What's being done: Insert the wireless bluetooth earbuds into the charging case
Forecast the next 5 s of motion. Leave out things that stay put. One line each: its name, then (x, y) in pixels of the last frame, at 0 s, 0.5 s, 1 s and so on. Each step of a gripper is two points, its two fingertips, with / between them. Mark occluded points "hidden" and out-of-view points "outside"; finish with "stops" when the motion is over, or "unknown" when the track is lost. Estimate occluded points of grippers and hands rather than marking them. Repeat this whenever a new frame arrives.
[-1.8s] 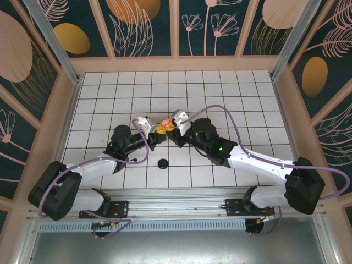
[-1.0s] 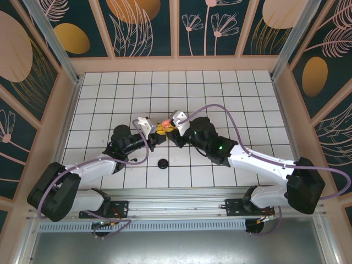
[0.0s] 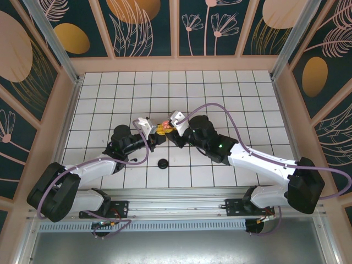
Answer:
robot's right gripper: (166, 130)/(169, 126) (165, 131)/(170, 125) (163, 137)/(167, 130) (181, 121)/(184, 118) (179, 125)/(180, 124) (177, 122)/(178, 121) (174, 121)/(176, 119) (170, 121)/(172, 119) (171, 121)/(173, 119) (173, 121)/(174, 120) (174, 122)/(175, 120)

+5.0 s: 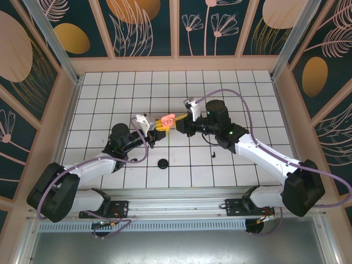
robot's right gripper: (174, 122)/(176, 120) (175, 122)/(177, 120) (180, 122)/(183, 114) (177, 122)/(176, 113) (174, 127)/(173, 120) (174, 128)/(172, 121) (173, 126)/(172, 122) (173, 125)/(173, 122) (177, 121)/(177, 118) (174, 119)/(174, 116) (174, 116)/(174, 113)

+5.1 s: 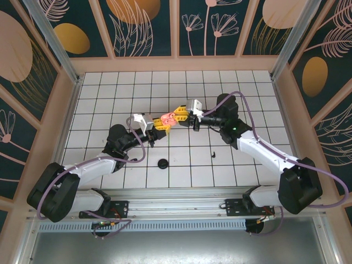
pink charging case: (169, 119) (169, 119) (169, 119) (169, 120) (170, 120) (170, 122) (171, 123) (172, 124) (173, 121) (177, 124) (178, 131)
robot's left gripper: (168, 123)/(170, 125) (168, 122)/(170, 125) (169, 123)/(170, 125) (169, 123)/(170, 126) (169, 124)/(170, 127) (169, 125)/(170, 128) (170, 126)/(171, 129) (170, 127)/(171, 129) (171, 121)/(172, 123) (176, 127)/(178, 127) (177, 134)/(179, 134)
robot's right gripper: (174, 116)/(174, 113) (174, 119)/(175, 115) (174, 121)/(175, 115) (178, 122)/(181, 108) (175, 126)/(176, 113) (178, 132)/(178, 119) (176, 129)/(178, 116) (175, 129)/(175, 118) (181, 130)/(184, 120) (197, 116)/(204, 114) (197, 119)/(204, 119)

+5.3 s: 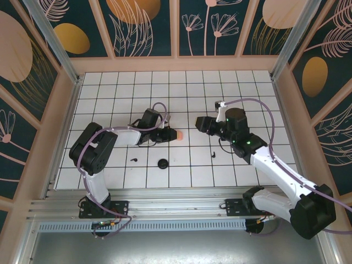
round black charging case: (163, 164) (163, 164) (163, 164) (163, 164) (163, 164) (163, 163) hidden hidden hidden hidden (185, 131)
robot's left gripper: (175, 137)/(177, 137) (165, 139)/(173, 138) (153, 144)/(162, 144) (157, 160)/(168, 162) (158, 162)/(167, 164) (159, 161)/(167, 164) (169, 155)/(176, 157) (178, 135)/(183, 134) (180, 131)/(185, 128) stops
robot's right gripper: (196, 120)/(204, 120) (192, 120)/(201, 120) (189, 118)/(198, 119) (188, 121)/(198, 121) (188, 121)/(198, 122) (188, 121)/(198, 121) (195, 124)/(205, 123) (204, 136)/(212, 133) (190, 141)/(199, 136) (183, 137)/(191, 131) (181, 133)/(185, 130)

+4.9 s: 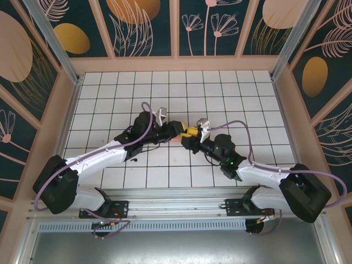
round black charging case: (185, 131) (187, 131) (190, 130) (186, 134) (183, 134) (177, 140) (176, 142) (179, 146) (180, 145) (181, 142) (181, 139)
robot's left gripper: (180, 131)/(184, 128) (177, 131)/(185, 126) (172, 116)/(181, 121) (168, 127)/(172, 139) (171, 134)/(171, 147) (172, 137)/(172, 148) (173, 140)/(173, 144) (175, 147)/(176, 150) (179, 140)/(179, 142) (179, 138)/(179, 141) (178, 139)/(178, 149)
robot's right gripper: (181, 134)/(186, 130) (183, 134)/(185, 132) (191, 134)/(193, 132) (188, 138)/(189, 135) (186, 138)/(186, 134) (180, 143)/(180, 140) (179, 144)/(178, 142) (191, 147)/(191, 135) (188, 147)/(188, 135) (185, 141)/(184, 137) (185, 138)/(184, 135)

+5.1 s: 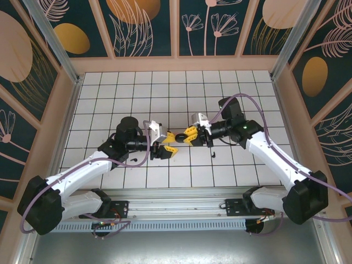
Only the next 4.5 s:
robot's left gripper: (177, 140)/(178, 150) (178, 139)/(178, 147) (177, 138)/(178, 147) (177, 140)/(178, 144) stops
robot's right gripper: (185, 140)/(184, 137) (183, 142)/(183, 140) (183, 142)/(182, 139) (181, 144)/(180, 137) (181, 139)/(181, 132) (182, 134)/(183, 126) (186, 130)/(188, 122) (200, 128)/(206, 127) (206, 144)/(212, 145) (202, 149)/(209, 149)

